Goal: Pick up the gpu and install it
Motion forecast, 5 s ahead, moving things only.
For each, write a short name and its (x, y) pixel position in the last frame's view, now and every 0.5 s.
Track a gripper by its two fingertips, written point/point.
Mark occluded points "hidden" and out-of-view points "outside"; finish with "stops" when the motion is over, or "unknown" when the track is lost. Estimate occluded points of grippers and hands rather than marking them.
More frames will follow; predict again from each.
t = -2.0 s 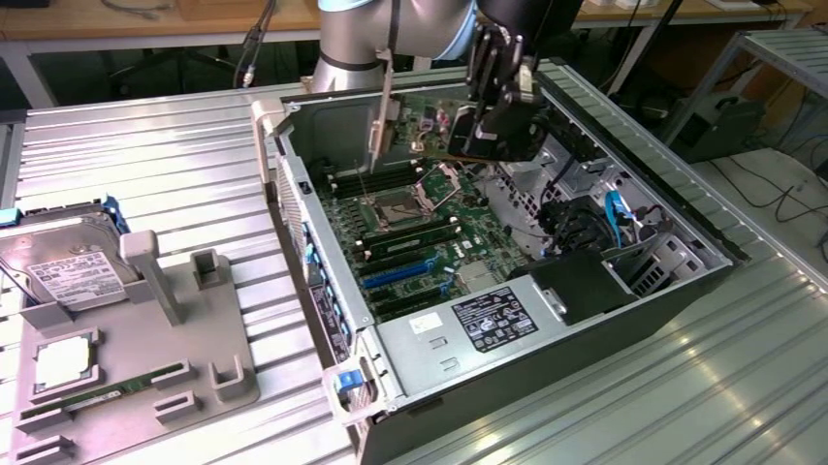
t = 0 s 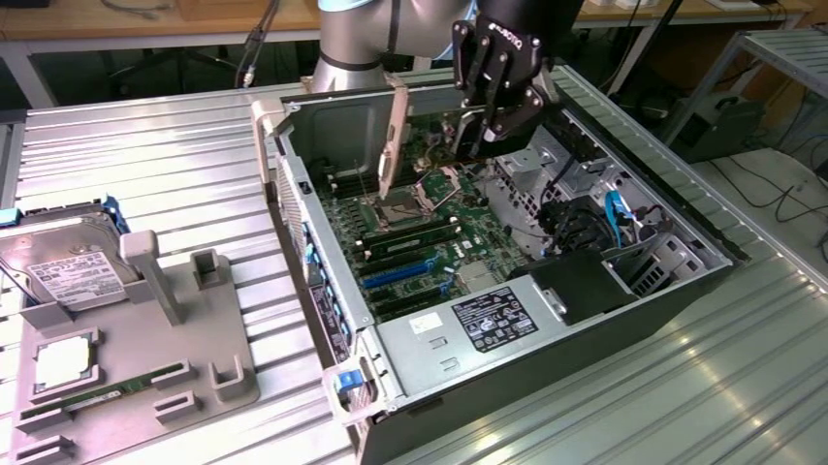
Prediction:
green graphics card: (454, 138) (456, 140) (458, 142) (460, 144) (461, 148) (460, 154) (458, 159) (456, 163) (454, 166) stops
gripper: (468, 141)/(479, 154) (471, 143)/(482, 155) (473, 145)/(483, 157) (474, 148)/(483, 160) (476, 150)/(486, 162) (475, 157)/(484, 169) (474, 164)/(483, 176) (471, 168)/(479, 180) (468, 167)/(477, 179) stops

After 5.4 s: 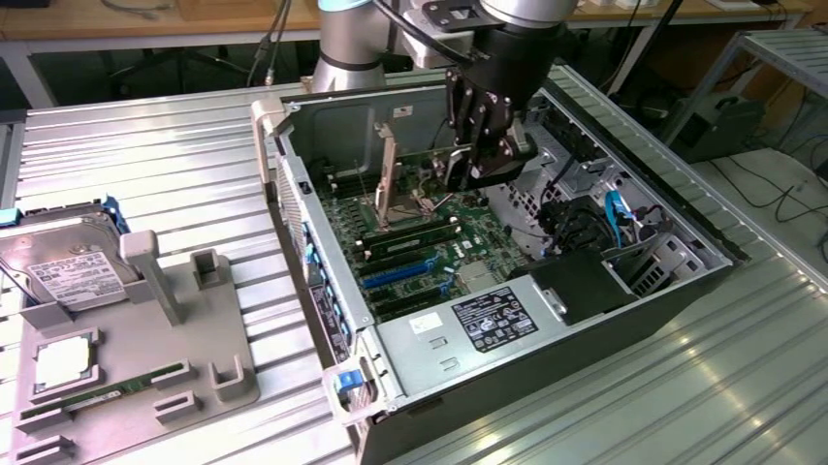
green graphics card: (445, 172) (439, 177) (434, 181) (428, 186) (424, 191) (420, 195) (418, 199) (416, 203) (413, 207) stops
gripper: (461, 174)/(468, 186) (454, 179)/(462, 191) (447, 183)/(454, 196) (444, 186)/(452, 199) (440, 190)/(447, 203) (436, 193)/(443, 206) (432, 198)/(439, 210) (430, 203)/(437, 215) (428, 206)/(435, 219) (426, 209)/(433, 222) (424, 213)/(430, 226)

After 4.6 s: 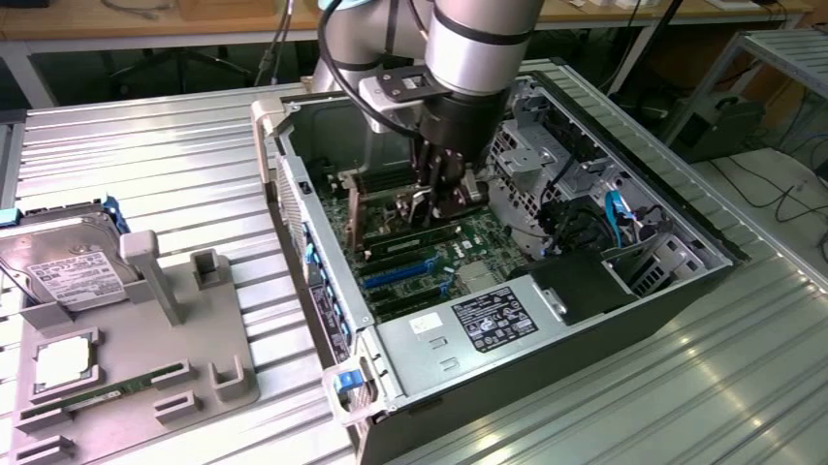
green graphics card: (411, 211) (411, 214) (410, 217) (409, 221) (407, 224) (406, 228) (405, 231) (404, 233) (403, 235) stops
gripper: (425, 210)/(432, 223) (423, 214)/(430, 226) (423, 216)/(430, 229) (421, 219)/(429, 231) (420, 221)/(427, 233) (419, 225)/(426, 237) (418, 229)/(425, 241) (418, 231)/(424, 243) stops

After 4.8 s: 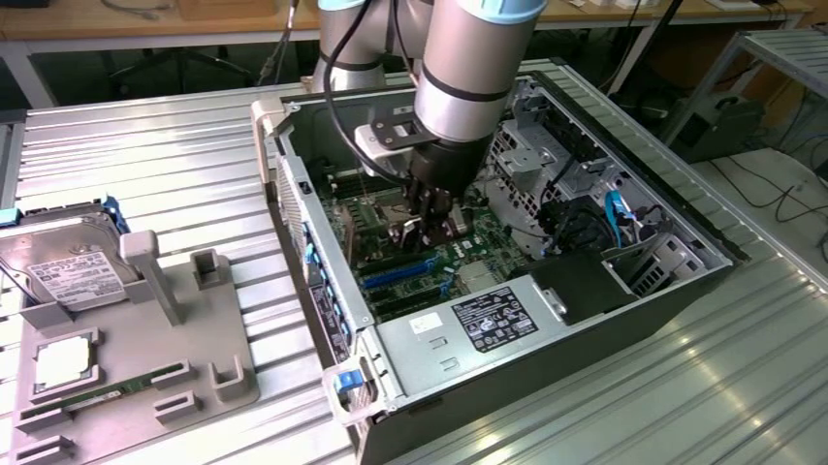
green graphics card: (402, 239) (401, 242) (401, 244) (400, 247) (399, 248) (398, 250) (396, 252) (394, 258) stops
gripper: (416, 235)/(423, 247) (415, 238)/(422, 250) (414, 240)/(421, 252) (413, 242)/(419, 254) (412, 243)/(418, 255) (412, 244)/(418, 256) (413, 246)/(419, 258) (408, 255)/(414, 267) stops

